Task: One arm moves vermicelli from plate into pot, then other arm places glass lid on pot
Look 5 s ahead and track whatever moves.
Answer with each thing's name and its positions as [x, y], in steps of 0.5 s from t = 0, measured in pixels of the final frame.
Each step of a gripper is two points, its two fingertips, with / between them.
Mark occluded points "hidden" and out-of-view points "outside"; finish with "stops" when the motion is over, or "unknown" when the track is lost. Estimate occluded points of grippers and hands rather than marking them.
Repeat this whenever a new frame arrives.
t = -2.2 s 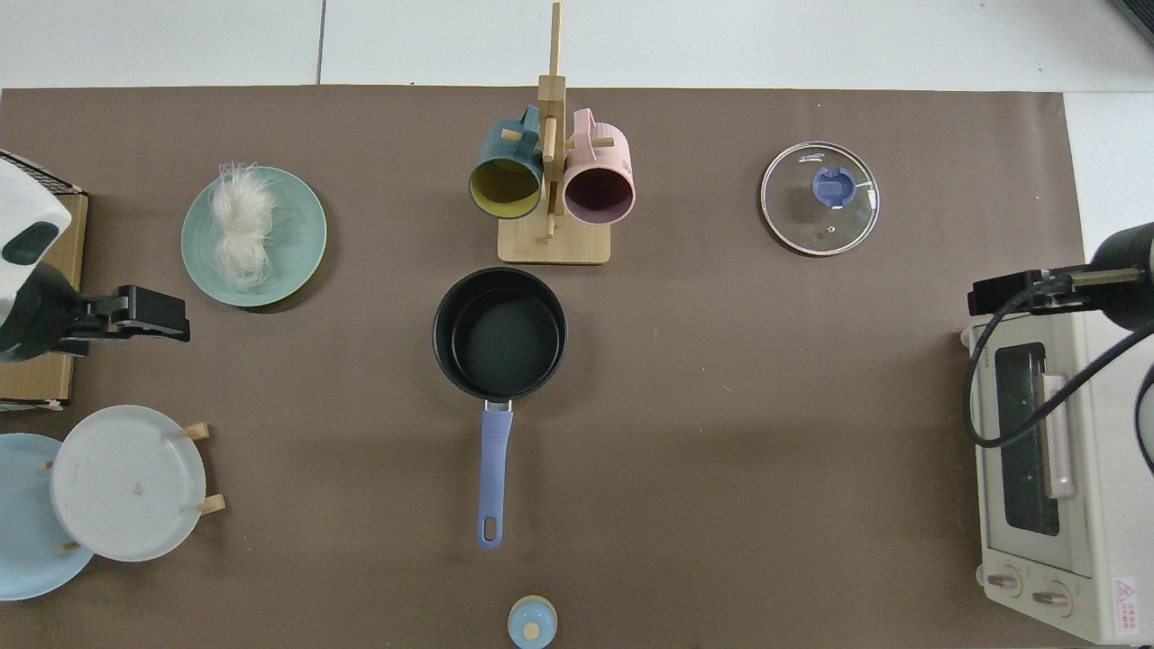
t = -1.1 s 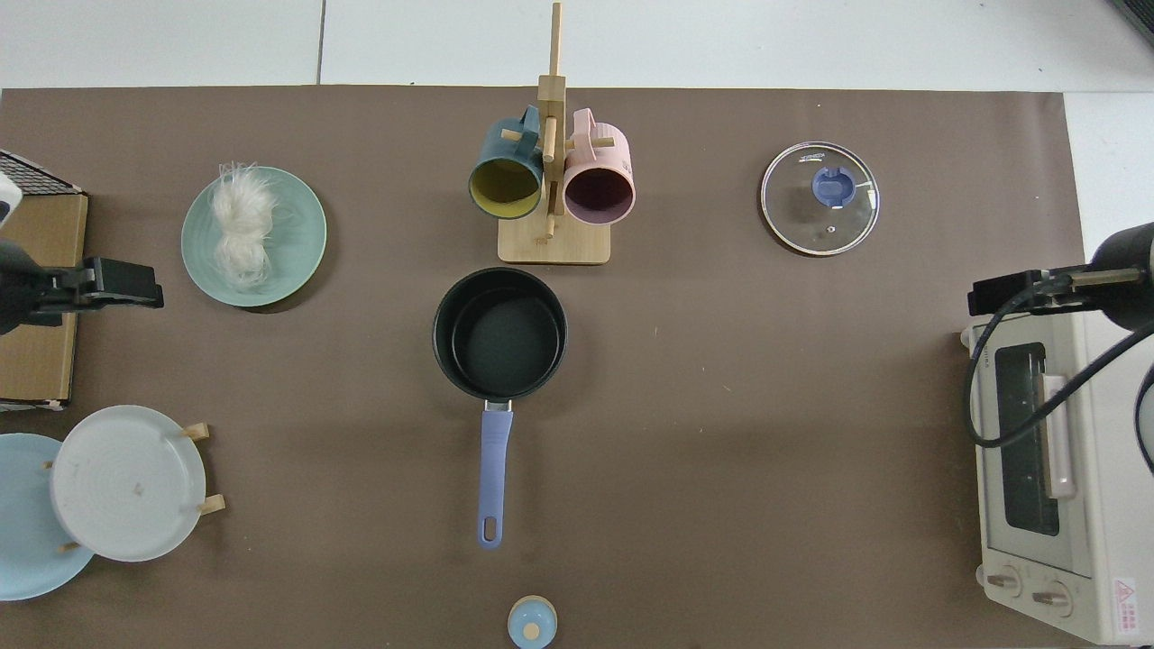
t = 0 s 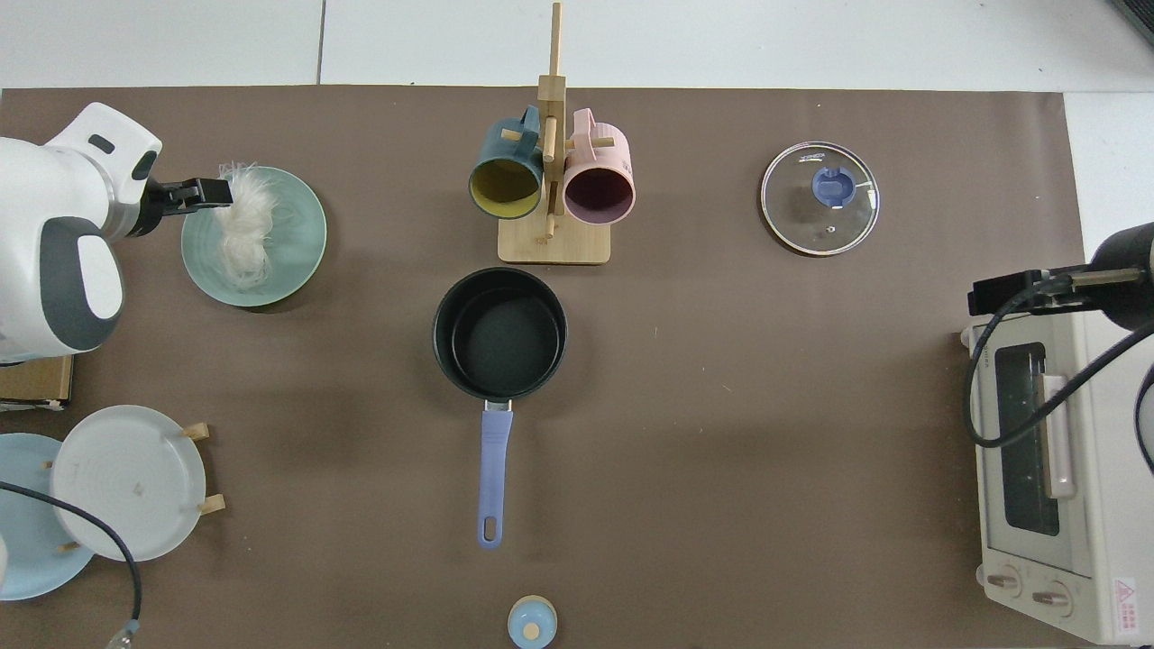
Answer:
white vermicelli bundle: [243, 225] [243, 225] [243, 225] [241, 222] [243, 209] [323, 231] [456, 316] [493, 343] [496, 334] stops
robot's left gripper: [220, 198]/[151, 211] [260, 207]/[195, 219] [271, 217]/[210, 228] [269, 210]/[234, 217] [254, 186]/[228, 193] [350, 209]/[321, 219] [495, 307]/[468, 314] [510, 320]/[486, 327] [513, 306]/[475, 320] [400, 265]/[328, 289] [214, 295]/[124, 312]
robot's right gripper: [1073, 299]/[978, 304] [1073, 299]/[978, 304] [1073, 299]/[978, 304] [1070, 292]/[976, 297] [1019, 203]/[931, 209] [911, 172]/[840, 177] [881, 163]/[817, 167] [871, 164]/[807, 168] [861, 178]/[799, 182] [850, 180]/[807, 183] [854, 173]/[810, 175]

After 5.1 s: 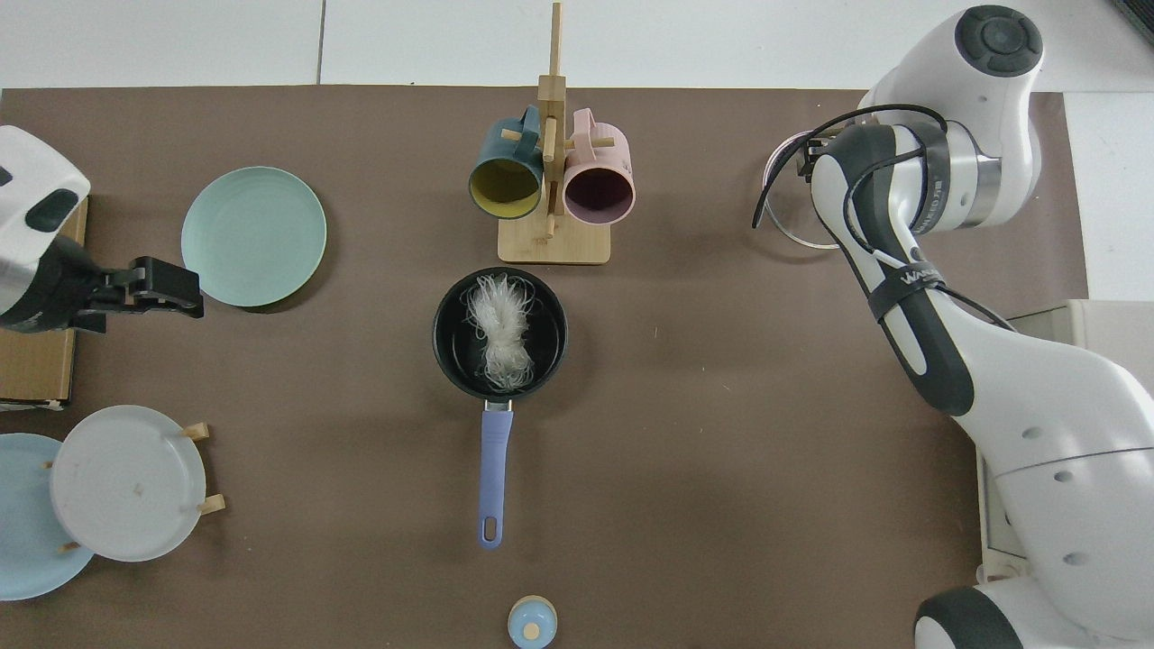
glass lid with blue knob: [824, 191] [835, 202] [714, 255] [561, 314] [515, 329] hidden hidden hidden hidden hidden [499, 332]
robot's right gripper: [857, 169]/[812, 173] [876, 177]/[821, 181] [759, 236]/[700, 235] [609, 305]/[555, 298] [557, 300]/[507, 294] [519, 312]/[470, 309] [523, 311]/[475, 307] [523, 311]/[475, 307] [533, 308]/[462, 304] [537, 290]/[465, 284] [525, 261]/[495, 257]

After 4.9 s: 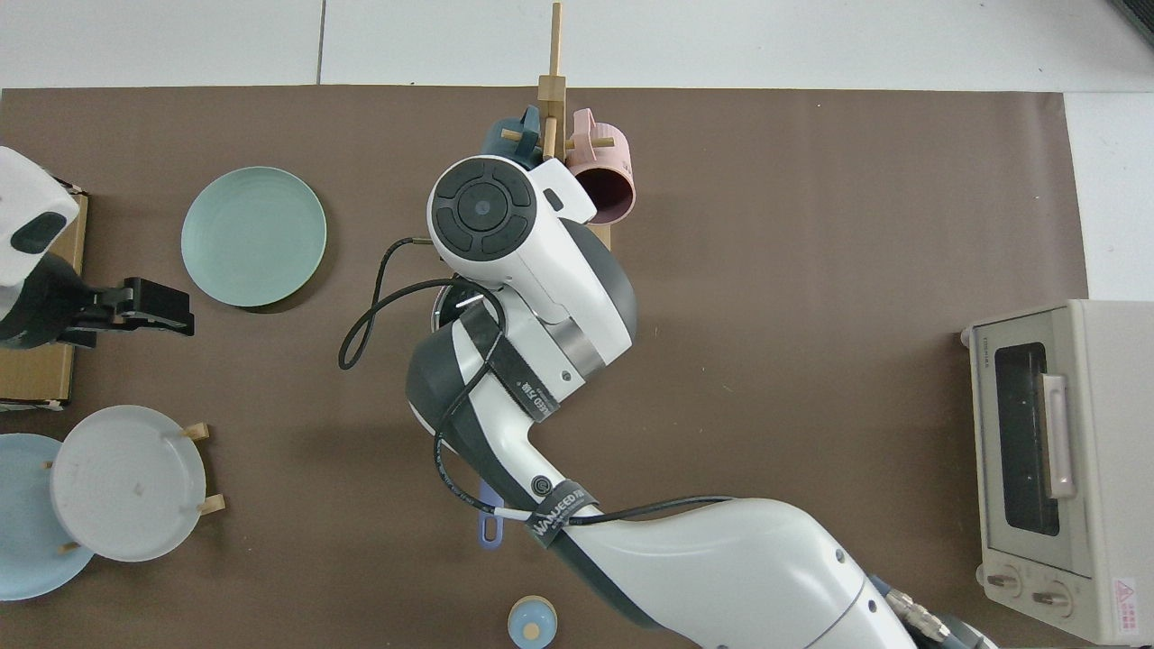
robot's right gripper: [538, 265]/[492, 259] [506, 257]/[506, 257] [504, 259]/[503, 259] [503, 262]/[502, 262] [503, 264]/[502, 264] [504, 266]/[503, 266] [518, 254]/[511, 254] [627, 233]/[569, 230] [831, 281]/[738, 277] [997, 322]/[904, 316] [1008, 322]/[915, 314]

